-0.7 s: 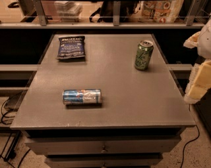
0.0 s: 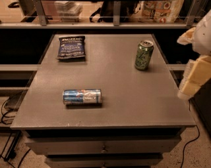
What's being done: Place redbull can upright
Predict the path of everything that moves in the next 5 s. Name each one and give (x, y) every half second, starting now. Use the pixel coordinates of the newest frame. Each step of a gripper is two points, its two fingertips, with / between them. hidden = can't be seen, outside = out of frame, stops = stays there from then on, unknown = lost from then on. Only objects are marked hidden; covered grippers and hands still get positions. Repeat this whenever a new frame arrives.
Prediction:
robot gripper: (183, 96)/(179, 41) (172, 96)/(166, 38) (161, 96)/(152, 36) (149, 95)/(138, 34) (131, 95)/(122, 36) (114, 95)/(106, 38) (96, 97)/(91, 42) (81, 101)/(80, 49) (72, 107)/(72, 56) (71, 112)/(72, 63) (74, 110)/(74, 73)

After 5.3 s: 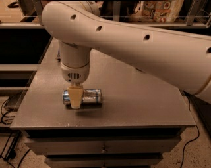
blue and silver Red Bull can: (82, 97) (81, 93) (80, 93) (80, 88) (80, 84) (80, 82) (79, 80) (89, 74) (95, 72) (93, 73) (89, 76)
robot gripper: (75, 107)/(76, 81) (75, 101)/(75, 85) (73, 100)/(74, 87) (72, 93)/(74, 80) (72, 89)/(76, 76) (73, 86)/(78, 72) (75, 83)/(80, 69) (84, 78)/(92, 64) (90, 75)/(99, 62) (88, 76)/(96, 63) (84, 79)/(91, 65)

